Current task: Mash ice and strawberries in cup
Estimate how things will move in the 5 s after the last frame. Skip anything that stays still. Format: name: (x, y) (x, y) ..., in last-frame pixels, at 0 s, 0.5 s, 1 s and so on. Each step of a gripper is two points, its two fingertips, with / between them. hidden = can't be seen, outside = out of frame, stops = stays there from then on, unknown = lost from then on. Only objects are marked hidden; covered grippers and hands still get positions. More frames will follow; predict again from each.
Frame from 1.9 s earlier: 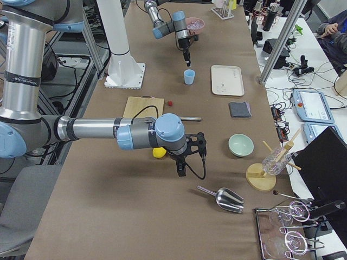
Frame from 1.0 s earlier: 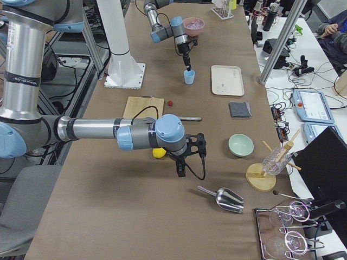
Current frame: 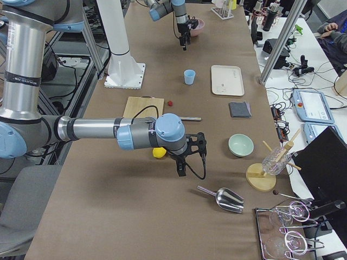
robot's left gripper: (188, 45)/(184, 51) (196, 17)/(190, 23) outside/(191, 5) outside/(190, 0) stops
robot's right gripper: (182, 151)/(184, 171) (184, 146)/(185, 165) (190, 124)/(189, 141) (197, 97)/(195, 111) (192, 88)/(191, 101) (185, 92)/(185, 102) (177, 94)/(176, 104) (172, 96)/(171, 106) (171, 97)/(170, 106) (170, 99)/(170, 107) (170, 102)/(169, 105)

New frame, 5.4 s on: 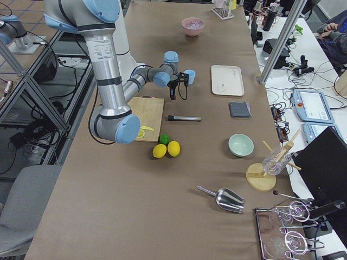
red strawberry: (173, 97) (187, 79) (189, 74) (190, 71) (189, 73) (188, 75) hidden (188, 75) hidden (188, 75) (188, 75)
robot's right gripper: (173, 96)/(173, 99) (186, 80)/(186, 84) (197, 68)/(196, 72) (192, 70)/(191, 74) (189, 69)/(188, 74) (188, 66)/(184, 75) (191, 72)/(187, 80) (197, 86)/(196, 94) (196, 103)/(198, 114) (191, 114)/(191, 125) (189, 113)/(189, 124)

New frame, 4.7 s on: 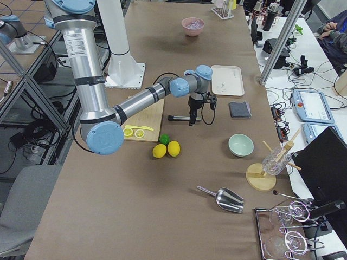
steel muddler with black tip: (184, 119) (184, 119) (184, 119) (184, 119) (184, 119) (184, 119) (184, 118) (184, 118) (187, 106) (191, 91) (195, 75)
robot's right gripper: (191, 115)/(190, 126) (190, 112)/(190, 123) (195, 113)/(196, 123) (194, 113)/(194, 123) (193, 114)/(193, 123) (192, 114)/(192, 123) (191, 115)/(191, 123) (190, 116)/(191, 121) (190, 115)/(190, 118) (196, 102)/(196, 105) (201, 78)/(202, 82)

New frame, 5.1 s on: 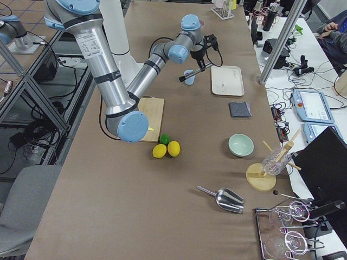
steel muddler with black tip: (196, 72) (194, 65) (193, 59) (192, 52) (194, 59) (195, 59) (195, 54) (195, 49) stops
robot's right gripper: (201, 71)/(203, 74) (198, 48)/(201, 51) (193, 42)/(196, 44) (193, 47)/(195, 49) (195, 54)/(197, 56) (194, 59)/(197, 61) (194, 48)/(197, 51) (195, 45)/(198, 47) (196, 59)/(199, 61) (198, 51)/(200, 53) (198, 44)/(200, 47)

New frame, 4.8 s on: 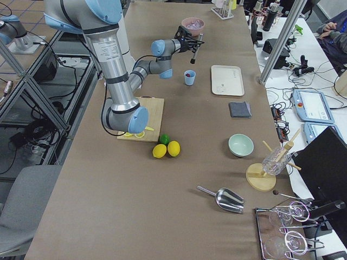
steel muddler with black tip: (197, 49) (198, 50) (199, 51) (199, 53) (196, 59) (193, 67) (190, 86) (187, 105) (181, 114) (184, 117) (187, 120)
robot's right gripper: (198, 43)/(200, 45) (197, 56)/(200, 58) (198, 58)/(200, 60) (201, 47)/(203, 49) (202, 49)/(204, 52) (199, 64)/(199, 68) (195, 91)/(194, 94) (191, 110)/(191, 114) (187, 113)/(187, 116) (189, 114)/(189, 117) (194, 118)/(194, 122)

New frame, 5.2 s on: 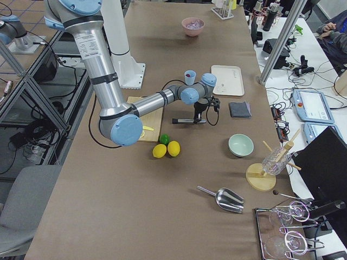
robot's right gripper: (195, 121)/(196, 124) (197, 119)/(197, 125) (201, 112)/(202, 123) (210, 107)/(211, 119) (204, 128)/(208, 142) (182, 161)/(184, 179) (175, 168)/(175, 186) (175, 168)/(175, 186) (177, 166)/(177, 185) stops

